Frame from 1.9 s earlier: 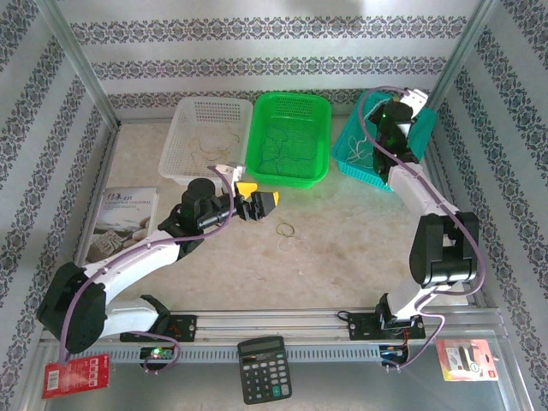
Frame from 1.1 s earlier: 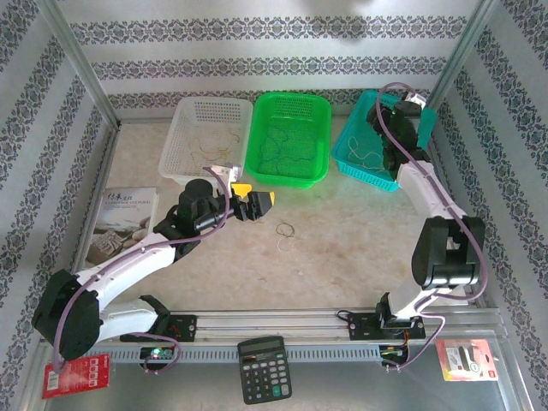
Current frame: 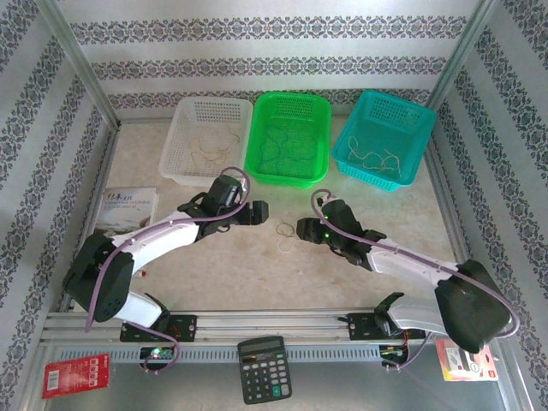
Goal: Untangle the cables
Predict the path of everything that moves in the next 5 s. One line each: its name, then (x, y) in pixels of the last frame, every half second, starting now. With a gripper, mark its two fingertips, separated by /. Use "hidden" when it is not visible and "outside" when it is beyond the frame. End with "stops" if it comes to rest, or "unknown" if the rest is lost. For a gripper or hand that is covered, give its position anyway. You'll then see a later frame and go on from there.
yellow cable: (285, 229) (285, 229) (280, 231) (274, 229) (271, 228) (270, 228) (270, 228) (270, 228) (270, 228) (271, 227) (275, 224)
robot's left gripper: (243, 211)/(265, 211) (236, 212)/(261, 213) (234, 212)/(260, 211) (244, 214)/(262, 210) (253, 220)/(264, 217) (258, 218)/(265, 216) (260, 217)/(265, 215) (262, 216)/(266, 215) (263, 217)/(267, 215) (265, 218)/(265, 218) (270, 195)/(270, 195)
robot's right gripper: (300, 225)/(314, 226) (283, 234)/(296, 234) (285, 234)/(286, 234) (281, 232)/(282, 232) (278, 230)/(279, 230) (278, 231)/(278, 231) (278, 231)/(278, 230) (278, 231)/(278, 231) (278, 231)/(278, 231) (278, 231)/(279, 231) (280, 235)/(281, 235)

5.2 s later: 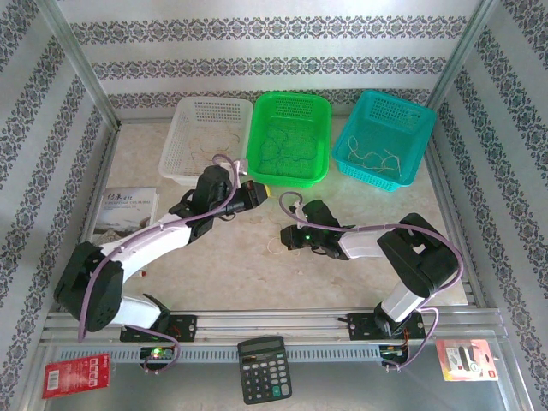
yellow cable: (277, 223) (272, 215) (249, 190) (230, 169) (215, 149) (213, 153) stops
robot's left gripper: (269, 191)/(269, 191) (264, 176)/(264, 176) (252, 146)/(252, 146) (223, 119)/(223, 119) (201, 101)/(201, 101) (197, 121)/(223, 114) (202, 123)/(225, 114) (207, 155)/(227, 145) (208, 159)/(226, 149) (223, 180)/(240, 172) (246, 207)/(263, 203)
robot's right gripper: (281, 236)/(281, 236) (280, 233)/(281, 233) (280, 234)/(285, 234) (280, 234)/(286, 234) (281, 235)/(289, 234) (281, 219)/(292, 218) (292, 225)/(305, 224) (284, 225)/(297, 221) (292, 224)/(293, 224) (291, 199)/(291, 199) (290, 193)/(290, 192)

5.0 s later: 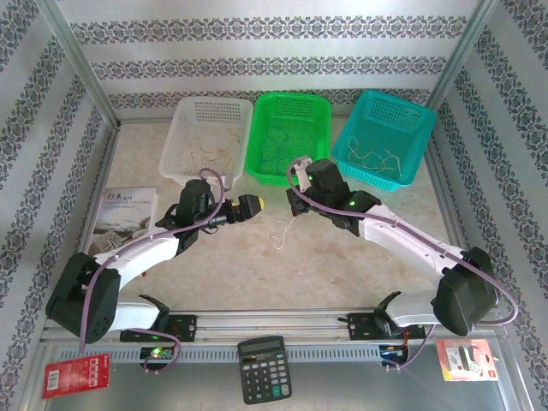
white cable: (281, 234) (283, 233) (285, 232) (287, 227) (290, 223) (291, 218) (293, 204) (300, 176) (320, 150) (353, 139) (358, 128)
robot's left gripper: (246, 208)/(263, 204) (251, 220)/(269, 216) (262, 227)/(280, 222) (262, 228)/(277, 225) (266, 231)/(281, 229) (276, 235)/(289, 234) (294, 241)/(294, 241) (293, 239)/(294, 239) (293, 215)/(302, 216) (255, 179)/(275, 181) (247, 181)/(268, 182)
robot's right gripper: (290, 192)/(290, 192) (289, 188)/(290, 188) (289, 188)/(290, 188) (296, 182)/(296, 182) (296, 177)/(297, 177) (295, 171)/(295, 171) (297, 151)/(298, 151) (328, 98)/(328, 98) (333, 83)/(334, 84) (385, 38)/(385, 39) (394, 45)/(395, 45)

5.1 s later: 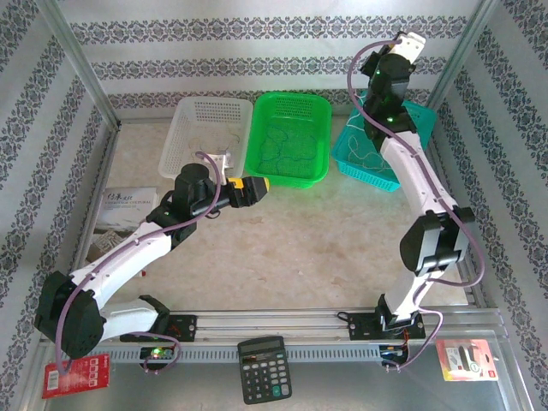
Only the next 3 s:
white cable: (358, 125) (359, 132) (360, 139) (361, 146) (363, 147) stops
robot's left gripper: (246, 182)/(267, 182) (242, 183)/(264, 183) (237, 182)/(260, 181) (210, 177)/(236, 175) (154, 175)/(188, 171) (157, 195)/(188, 193) (163, 195)/(192, 195)
robot's right gripper: (395, 46)/(395, 46) (403, 62)/(404, 62) (388, 97)/(403, 104) (371, 106)/(396, 116) (345, 148)/(376, 153) (358, 182)/(390, 184) (351, 196)/(381, 195)

